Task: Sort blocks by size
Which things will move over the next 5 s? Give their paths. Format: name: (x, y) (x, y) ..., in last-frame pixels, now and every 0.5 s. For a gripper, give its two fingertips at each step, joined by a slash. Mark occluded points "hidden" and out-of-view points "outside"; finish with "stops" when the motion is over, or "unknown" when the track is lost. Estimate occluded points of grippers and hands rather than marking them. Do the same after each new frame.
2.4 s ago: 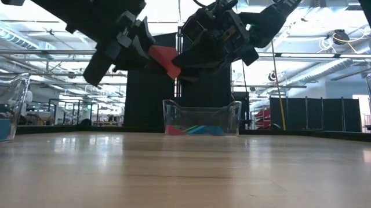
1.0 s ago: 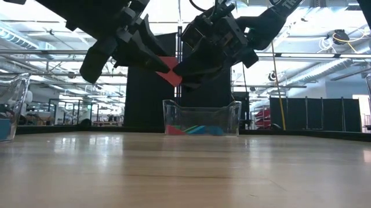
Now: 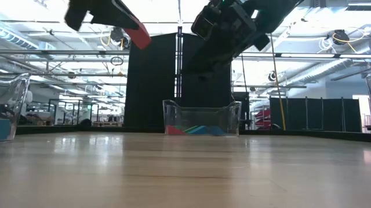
red block: (137, 32) (163, 48) (182, 63) (188, 89) (187, 101) (182, 122) (181, 127) stops
robot's left gripper: (140, 14)/(140, 18) (161, 41)/(161, 43) (183, 42)/(185, 43) (186, 79)/(188, 80) (187, 92)/(189, 93) (185, 92)/(189, 93) (184, 69)/(188, 68) (174, 39)/(176, 35) (149, 9)/(149, 7) outside outside
robot's right gripper: (188, 60)/(181, 71) (225, 94)/(217, 104) (241, 81)/(233, 92) (242, 63)/(235, 74) (243, 66)/(237, 76) (244, 66)/(237, 77) (238, 64)/(230, 74) (216, 66)/(210, 73) (229, 23)/(228, 24) (256, 3)/(256, 3) (277, 12)/(277, 12)

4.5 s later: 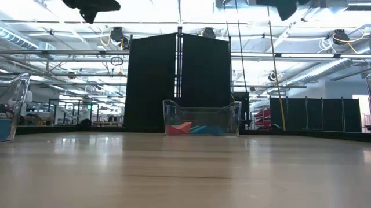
robot's left gripper: outside outside (108, 12)/(108, 12) (100, 18)/(100, 18) (103, 29)/(103, 29) (106, 36)/(106, 36) (99, 42)/(99, 42) (93, 42)/(93, 42) (90, 46)/(90, 46) (93, 42)/(93, 42) (92, 39)/(92, 39)
robot's right gripper: (256, 3)/(256, 3) (277, 12)/(277, 12) (291, 16)/(291, 16) (287, 24)/(287, 24) (284, 42)/(284, 42) (282, 55)/(282, 55) (283, 58)/(283, 58) (283, 67)/(283, 67) (285, 72)/(285, 72) (285, 65)/(285, 65) (288, 55)/(288, 55)

